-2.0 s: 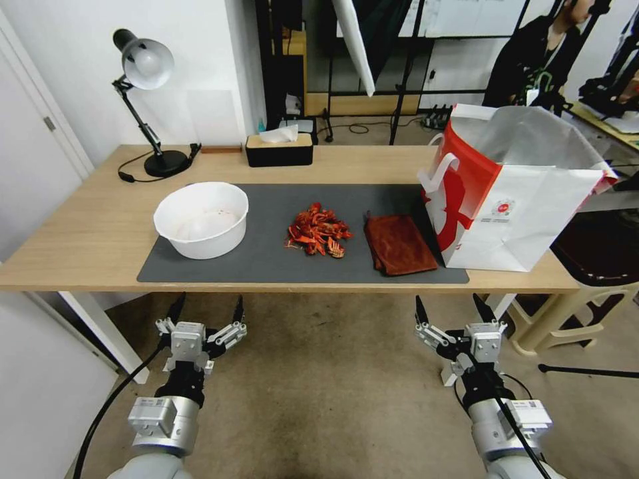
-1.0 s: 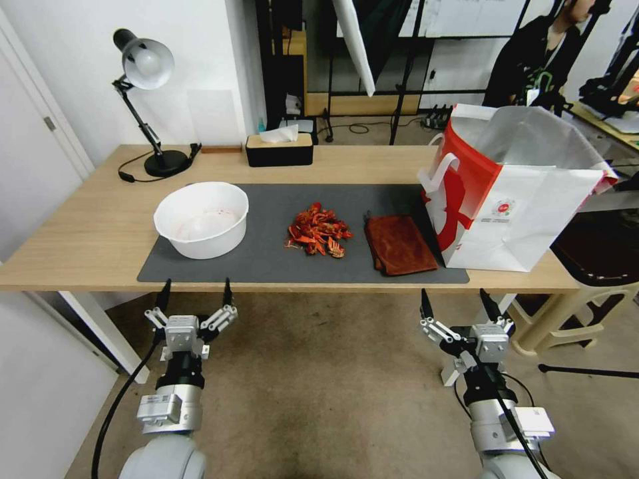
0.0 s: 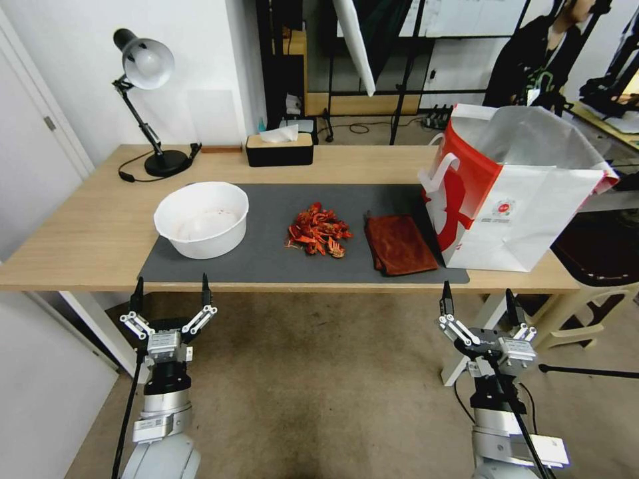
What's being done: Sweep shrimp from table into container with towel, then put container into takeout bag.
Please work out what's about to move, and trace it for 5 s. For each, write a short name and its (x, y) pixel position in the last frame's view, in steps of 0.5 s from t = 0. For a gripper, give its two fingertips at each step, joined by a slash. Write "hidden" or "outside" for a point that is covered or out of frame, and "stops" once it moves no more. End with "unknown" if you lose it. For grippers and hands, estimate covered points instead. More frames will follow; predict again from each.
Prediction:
robot's left gripper: (143, 281)/(204, 277) (134, 259)/(194, 257) (130, 218)/(185, 222) (120, 195)/(171, 207) (112, 176)/(158, 206) (119, 189)/(152, 228) (132, 206)/(149, 249) (135, 209)/(140, 254) (175, 211)/(177, 253) (179, 204)/(174, 246) (192, 220)/(172, 256)
robot's right gripper: (508, 291)/(448, 284) (509, 293)/(450, 285) (503, 294)/(445, 288) (497, 295)/(441, 288) (499, 296)/(442, 288) (496, 294)/(442, 285) (496, 291)/(443, 281) (492, 288)/(440, 278) (498, 289)/(446, 277) stops

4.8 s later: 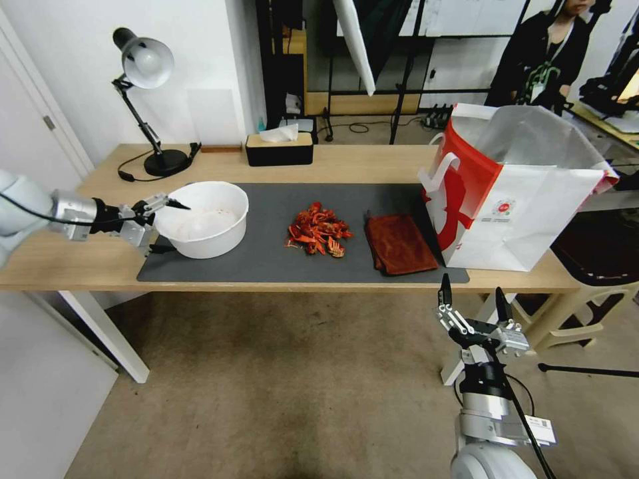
white plastic bowl: (202, 220) (202, 220) (202, 220) (202, 220) (202, 216) (206, 208) (212, 221) (212, 264) (211, 306) (231, 317) (236, 338)
robot's left gripper: (187, 208)/(174, 247) (193, 223)/(170, 256) (185, 230)/(162, 255) (186, 236)/(171, 250) (175, 248)/(175, 248) (176, 232)/(176, 232) (179, 244)/(178, 244) (170, 282)/(169, 282) (169, 337)/(169, 337) (183, 341)/(183, 341) (196, 361)/(196, 362)

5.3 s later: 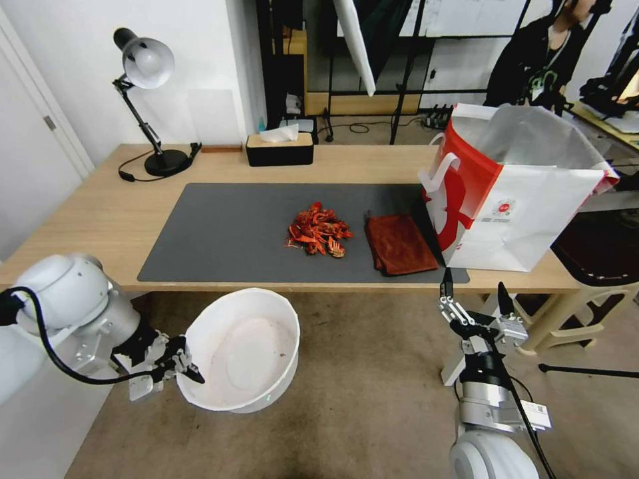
white plastic bowl: (240, 350) (245, 354) (254, 356) (264, 355) (276, 350) (291, 352) (300, 347) (307, 342) (321, 342) (339, 344) (336, 342)
robot's left gripper: (199, 379)/(199, 379) (207, 382)/(207, 382) (219, 388)/(219, 388) (225, 381)/(225, 381) (230, 376)/(229, 376) (246, 372)/(246, 372) (263, 361)/(263, 361) (270, 357)/(269, 357) (276, 358)/(276, 358) (298, 354)/(298, 354) (298, 355)/(298, 355)
robot's right gripper: (501, 284)/(450, 270) (502, 283)/(451, 269) (502, 283)/(451, 269) (502, 282)/(452, 268) (502, 282)/(452, 267) (503, 280)/(452, 266) (502, 281)/(452, 267) (496, 278)/(447, 263) (485, 263)/(436, 252) (486, 259)/(438, 248) (485, 254)/(438, 243)

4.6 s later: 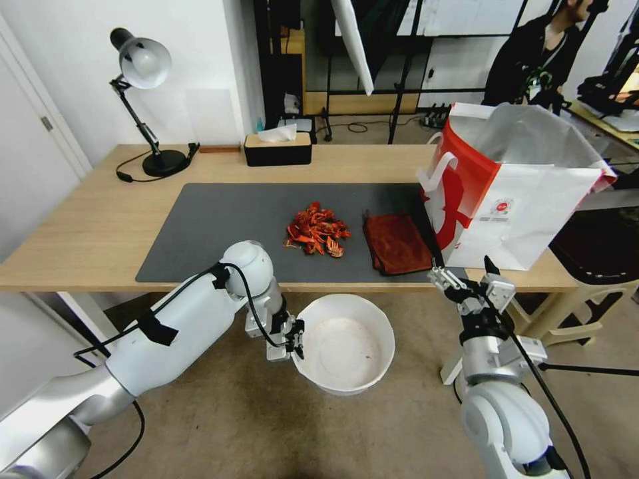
white plastic bowl: (342, 344) (335, 341) (327, 338) (323, 339) (320, 341) (318, 342) (318, 342) (318, 342) (319, 340) (320, 338) (322, 336)
robot's left gripper: (300, 355)/(300, 355) (294, 353)/(293, 353) (285, 350)/(285, 351) (283, 352)/(283, 352) (280, 355)/(280, 355) (278, 356)/(278, 356) (277, 358)/(277, 359) (278, 358)/(278, 358) (279, 358)/(279, 358) (281, 354)/(281, 354) (283, 352)/(282, 352)
robot's right gripper: (487, 258)/(438, 247) (484, 252)/(437, 242) (476, 237)/(430, 229) (458, 229)/(414, 224) (449, 223)/(405, 218) (433, 225)/(391, 221) (424, 238)/(384, 235) (421, 244)/(381, 241) (420, 246)/(381, 244) (413, 245)/(385, 244) (409, 249)/(393, 248)

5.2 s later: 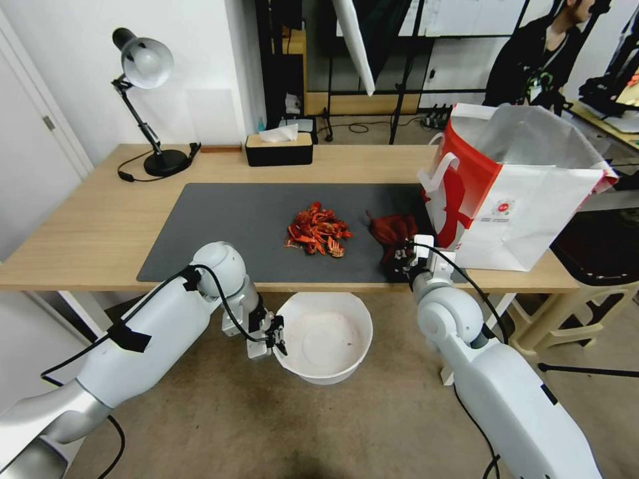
white plastic bowl: (323, 335) (323, 335) (322, 335) (319, 333) (316, 329) (313, 330) (309, 332) (306, 331) stops
dark red towel: (397, 242) (397, 234) (398, 213) (390, 184) (378, 176) (364, 175) (349, 175) (343, 179) (342, 186) (339, 193) (334, 202)
robot's left gripper: (284, 352)/(284, 352) (284, 351)/(283, 351) (283, 351)/(283, 351) (282, 352)/(281, 352) (278, 346)/(278, 346) (274, 349)/(274, 349) (270, 349)/(270, 349) (269, 349)/(269, 350) (267, 348)/(267, 349) stops
robot's right gripper: (406, 249)/(399, 249) (404, 245)/(401, 245) (406, 216)/(404, 216) (399, 188)/(397, 188) (389, 181)/(388, 181) (373, 181)/(371, 181) (358, 176)/(356, 176) (353, 183)/(352, 184) (355, 190)/(354, 190) (350, 193)/(348, 194) (347, 203)/(346, 203)

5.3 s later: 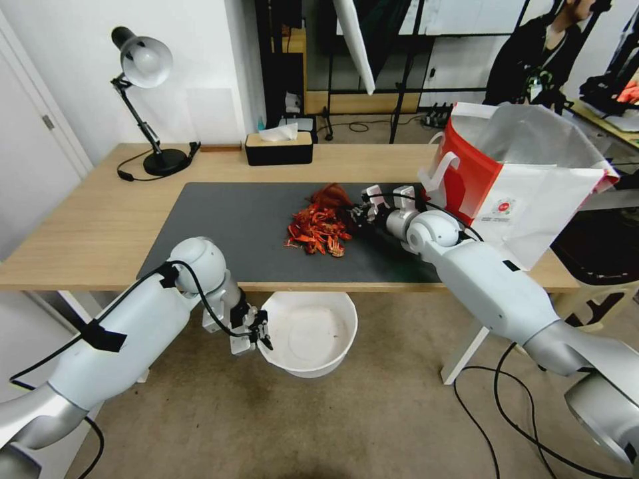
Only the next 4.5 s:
dark red towel: (332, 207) (332, 213) (332, 220) (330, 228) (331, 232) (331, 237) (331, 242) (330, 247) (326, 251) (329, 255)
pile of red shrimp: (318, 232) (316, 234) (315, 237) (312, 242) (308, 245) (305, 248) (303, 250) (301, 251) (299, 253) (296, 257)
robot's right gripper: (346, 207)/(344, 207) (344, 216)/(343, 217) (344, 224)/(343, 224) (343, 233)/(342, 234) (340, 241)/(339, 242) (343, 243)/(341, 243) (341, 242)/(339, 243) (339, 248)/(338, 249) (338, 251)/(337, 252) (335, 254)/(334, 255)

